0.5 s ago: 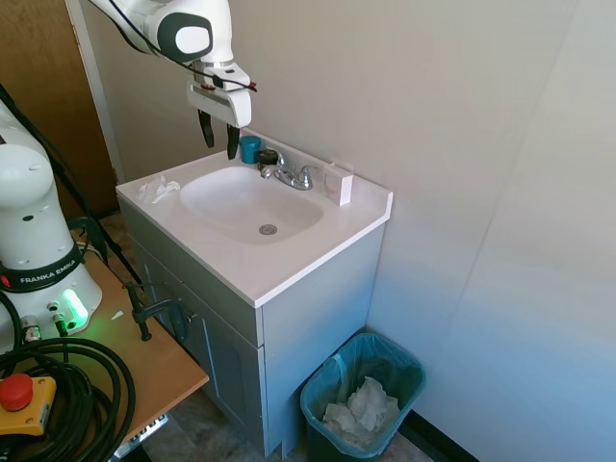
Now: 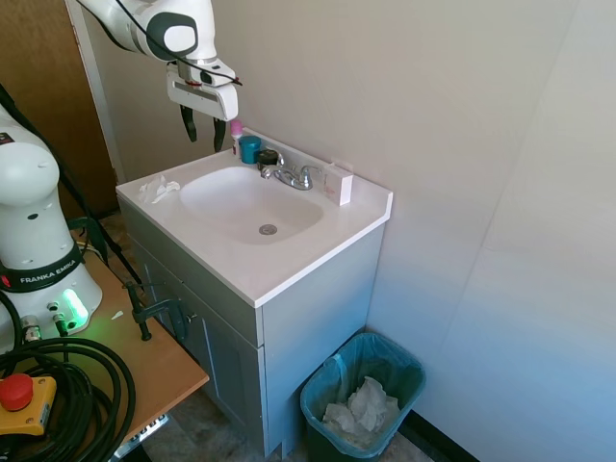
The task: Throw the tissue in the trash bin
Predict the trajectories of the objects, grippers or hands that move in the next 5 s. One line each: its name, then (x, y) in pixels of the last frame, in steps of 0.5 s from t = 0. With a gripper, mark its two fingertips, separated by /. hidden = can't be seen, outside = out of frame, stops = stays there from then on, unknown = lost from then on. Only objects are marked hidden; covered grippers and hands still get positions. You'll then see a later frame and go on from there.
crumpled white tissue: (158, 190) (158, 190) (158, 190) (157, 192) (158, 192) (171, 169) (193, 136) (270, 93) (363, 186) (367, 242) (362, 247)
robot gripper: (193, 142)/(218, 152) (169, 162)/(193, 171) (145, 183)/(169, 191) (145, 189)/(168, 199) (150, 190)/(163, 198) (165, 169)/(173, 176) (189, 139)/(193, 144) (267, 96)/(271, 100) (360, 184)/(364, 190) (364, 241)/(369, 247) (361, 250)/(369, 253)

